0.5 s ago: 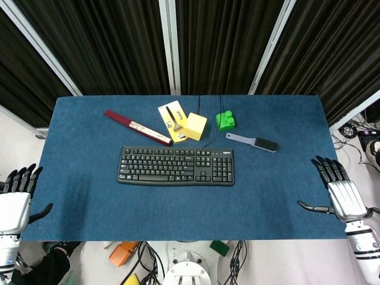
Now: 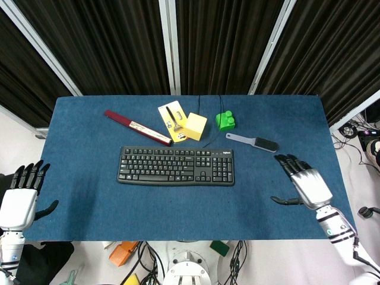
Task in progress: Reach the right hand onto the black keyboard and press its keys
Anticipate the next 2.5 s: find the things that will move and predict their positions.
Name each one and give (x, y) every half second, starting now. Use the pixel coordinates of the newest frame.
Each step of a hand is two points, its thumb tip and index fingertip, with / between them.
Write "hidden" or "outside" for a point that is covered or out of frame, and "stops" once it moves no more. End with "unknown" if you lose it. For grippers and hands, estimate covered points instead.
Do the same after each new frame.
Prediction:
right robot hand: (271, 198)/(275, 156) (227, 180)/(218, 170) (206, 179)/(199, 169) (207, 177)/(201, 168) (220, 169)/(214, 154) (239, 158)/(233, 134)

